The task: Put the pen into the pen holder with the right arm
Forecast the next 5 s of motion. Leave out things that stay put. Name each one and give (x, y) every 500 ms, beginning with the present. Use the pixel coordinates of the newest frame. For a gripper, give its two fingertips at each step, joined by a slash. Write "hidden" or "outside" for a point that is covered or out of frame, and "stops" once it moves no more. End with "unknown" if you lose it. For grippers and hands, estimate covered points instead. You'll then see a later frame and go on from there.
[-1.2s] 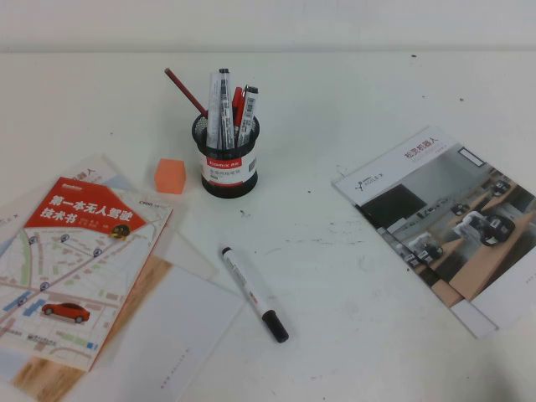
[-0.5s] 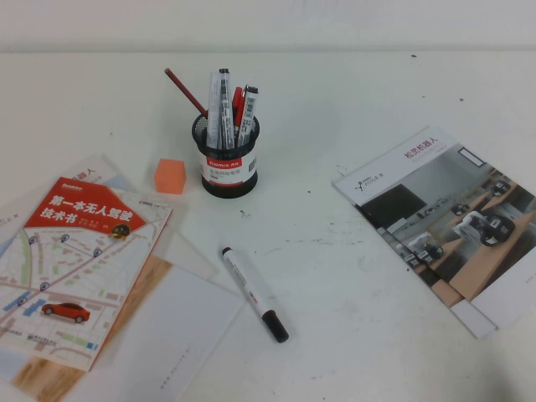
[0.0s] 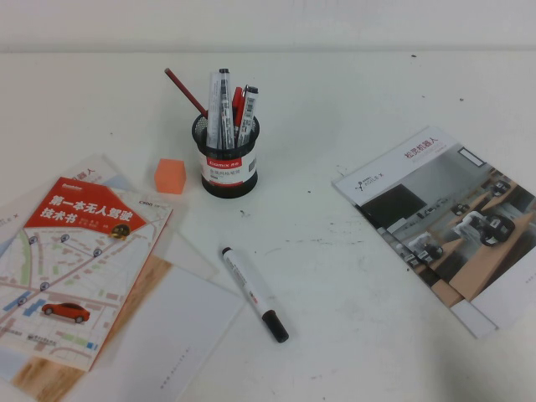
white marker pen with black cap: (255, 295) (255, 295) (255, 295) (255, 295) (255, 295) (255, 292) (255, 286) (241, 205) (217, 112) (212, 100) (219, 123)
robot's right gripper: outside outside outside (421, 273)/(421, 273) (300, 273)/(322, 255) (258, 289)/(282, 267) (251, 299)/(262, 288) (213, 194)/(222, 188) (188, 69)/(198, 65) (209, 86)/(218, 82) (206, 88)/(233, 76)

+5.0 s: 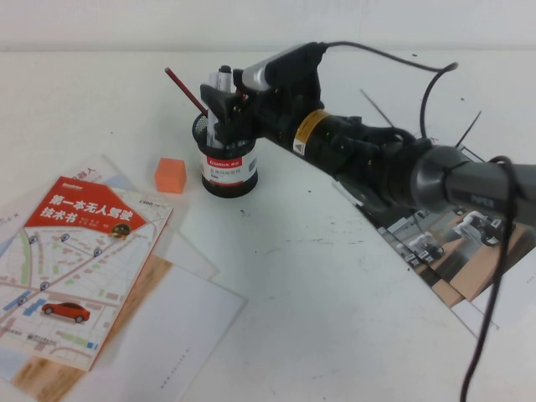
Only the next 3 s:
robot's right gripper: (206, 88)/(233, 76) (286, 62)/(287, 62) (423, 171)/(423, 171) outside outside outside outside

